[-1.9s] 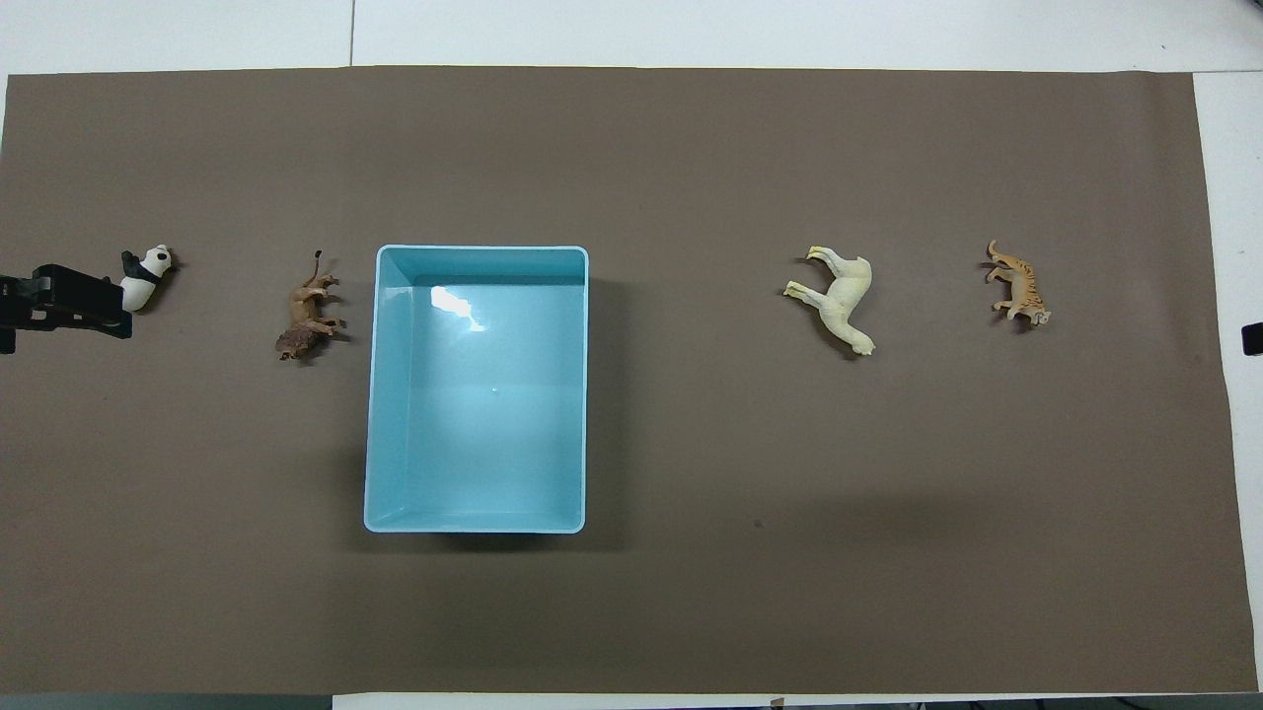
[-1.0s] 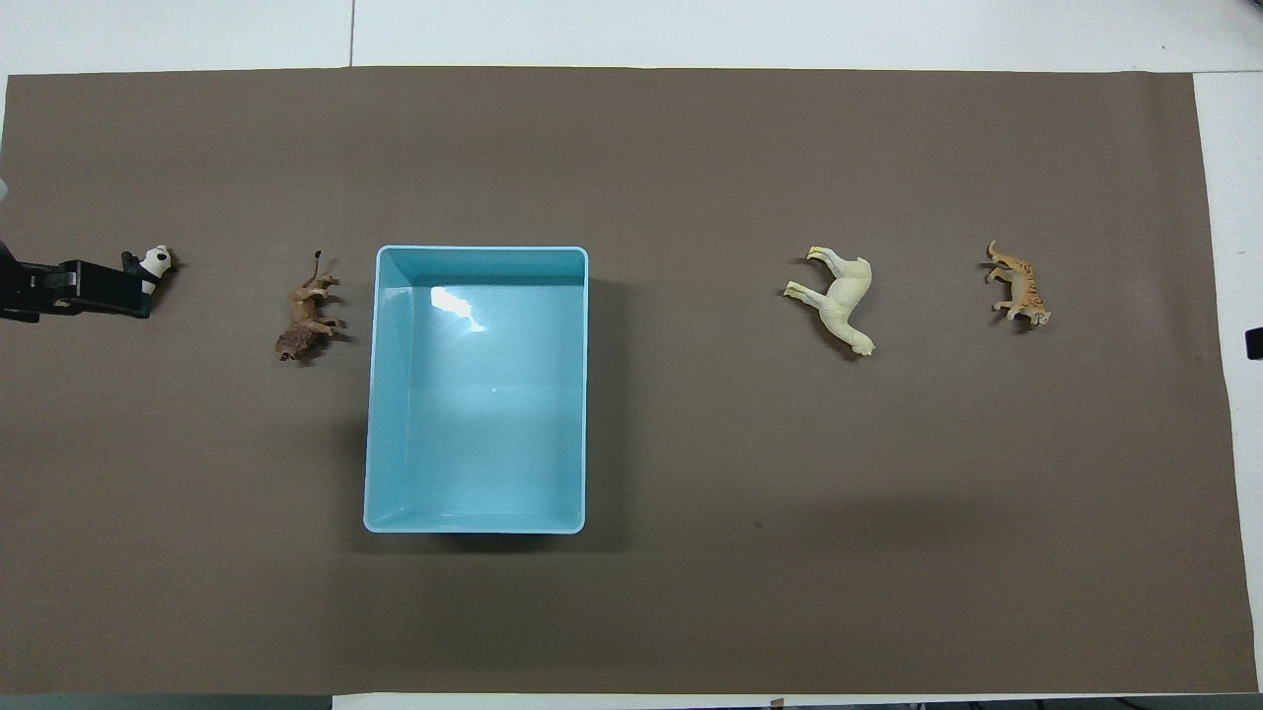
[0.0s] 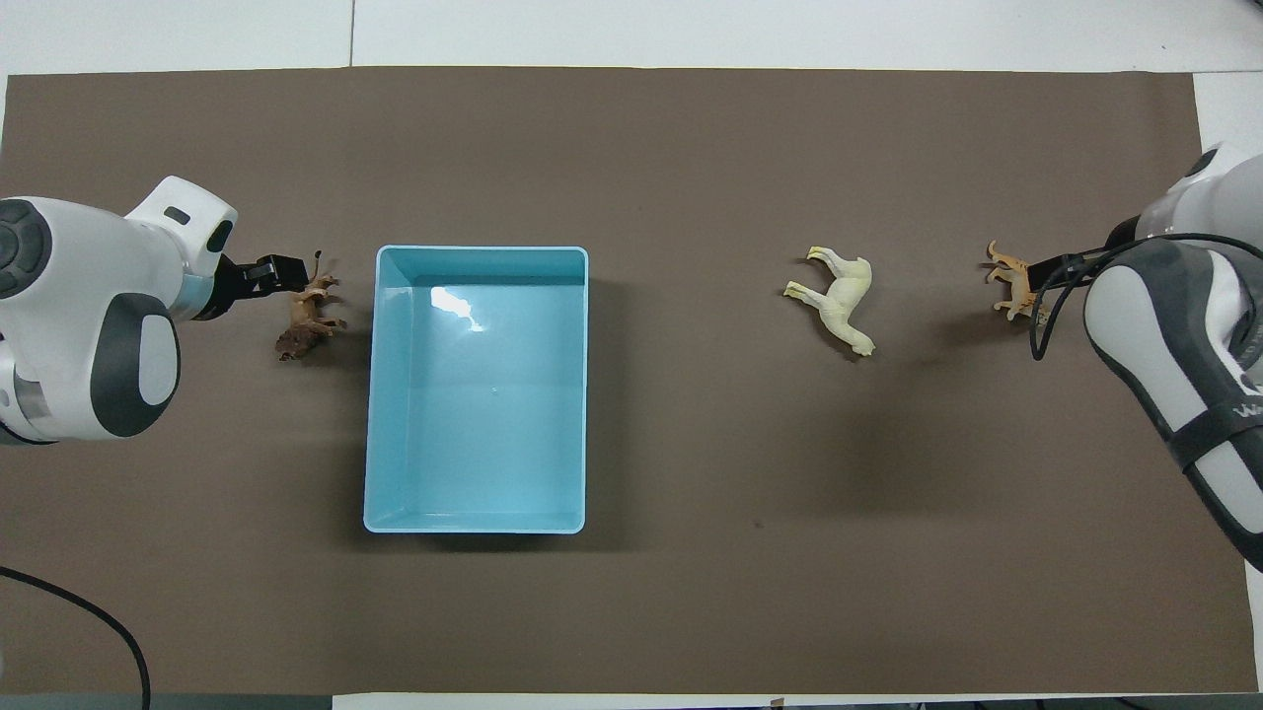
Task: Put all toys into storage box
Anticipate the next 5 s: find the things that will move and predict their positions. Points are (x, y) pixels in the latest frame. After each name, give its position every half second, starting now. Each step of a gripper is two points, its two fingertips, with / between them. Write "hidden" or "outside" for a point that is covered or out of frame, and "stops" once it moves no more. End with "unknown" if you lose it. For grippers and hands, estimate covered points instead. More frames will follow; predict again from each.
brown toy lion: (308, 316) (305, 314) (296, 310) (308, 282) (425, 308) (496, 329) (534, 340) (547, 343) stops
orange toy tiger: (1018, 286) (1018, 286) (1018, 286) (1023, 285) (1054, 255) hidden hidden hidden hidden (478, 367) (478, 367)
robot's left gripper: (307, 287)/(238, 307) (336, 307)/(269, 321) (309, 305)/(282, 310) (314, 259)/(285, 267) (469, 296)/(416, 317) (407, 267)/(321, 297) (164, 242)/(77, 260) (90, 277)/(11, 271) (129, 264)/(58, 252) (161, 277)/(94, 265) (162, 278)/(116, 273)
robot's right gripper: (1084, 276)/(1012, 287) (1061, 285)/(994, 298) (1044, 294)/(992, 305) (1037, 293)/(997, 301) (1104, 248)/(1056, 257) (1064, 226)/(1003, 229) (699, 319)/(636, 314) (496, 362)/(442, 357) (531, 359)/(445, 345) (761, 232)/(682, 209) (875, 237)/(806, 211)

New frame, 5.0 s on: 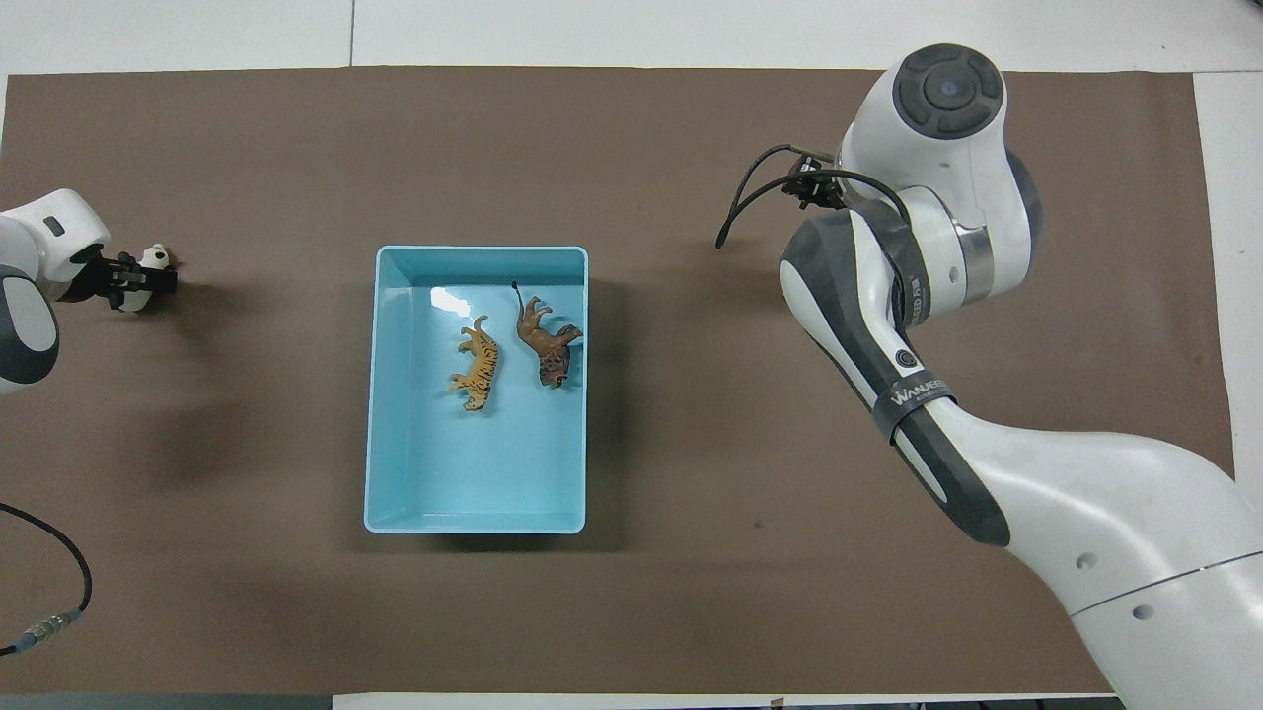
black and white toy panda: (138, 278) (110, 266) (64, 207) (210, 256) (368, 312) (434, 349) (434, 349) hidden hidden (434, 349) (434, 349)
orange toy tiger: (478, 367) (478, 367) (478, 367) (478, 367) (478, 367) (503, 381) (503, 381) hidden hidden (523, 377) (523, 377)
cream toy llama: hidden (837, 298) (837, 298) (827, 280) (816, 261) (799, 273) (580, 370) hidden hidden (454, 418) (454, 418)
robot's left gripper: (164, 280)/(111, 273) (150, 264)/(112, 264) (126, 185)/(80, 198) (343, 225)/(296, 243) (427, 305)/(366, 326) (386, 286)/(302, 315) (145, 266)/(42, 283) (98, 311)/outside (130, 326)/(20, 341) (137, 321)/(29, 335) (141, 299)/(34, 314)
robot's right gripper: (877, 228)/(807, 202) (879, 277)/(812, 254) (859, 288)/(811, 271) (842, 287)/(809, 275) (844, 244)/(803, 232) (819, 255)/(774, 242) (589, 334)/(542, 321) (492, 372)/(445, 365) (516, 360)/(431, 338) (796, 189)/(701, 169) (980, 182)/(887, 181)

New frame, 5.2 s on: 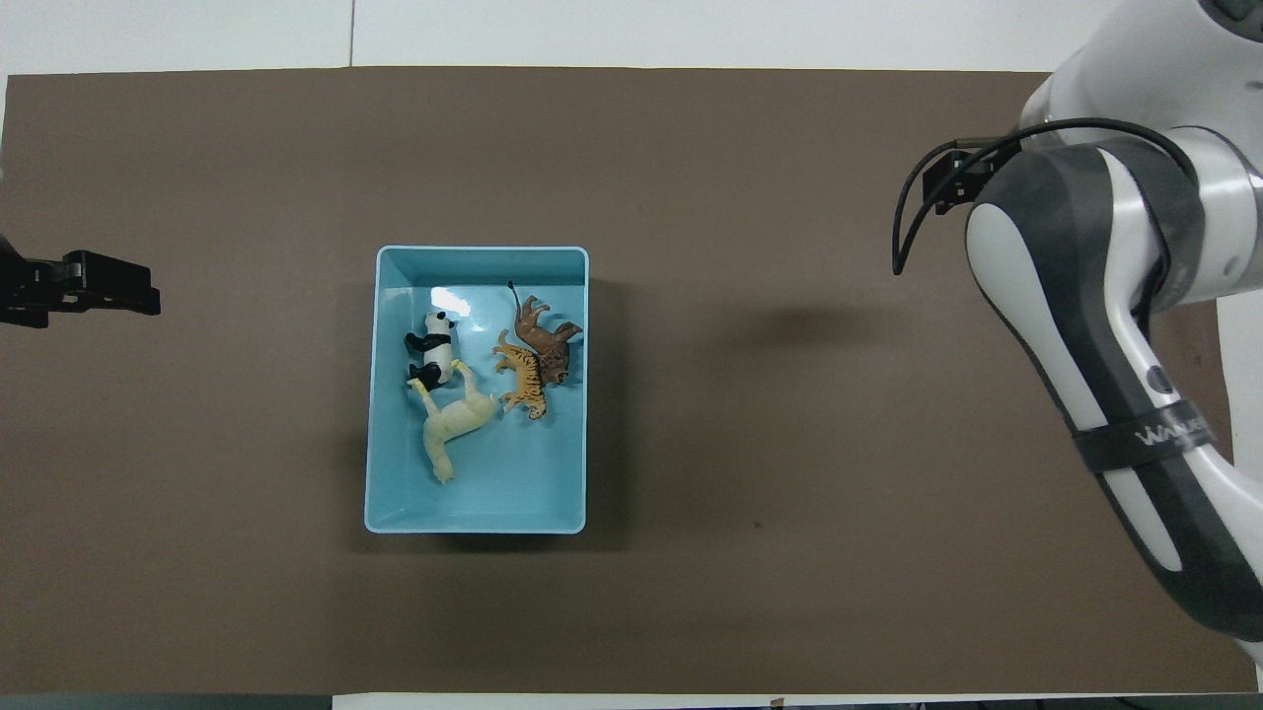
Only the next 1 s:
robot's right gripper: (1038, 206)/(945, 206) (1196, 247)/(1092, 251) outside/(1173, 326)

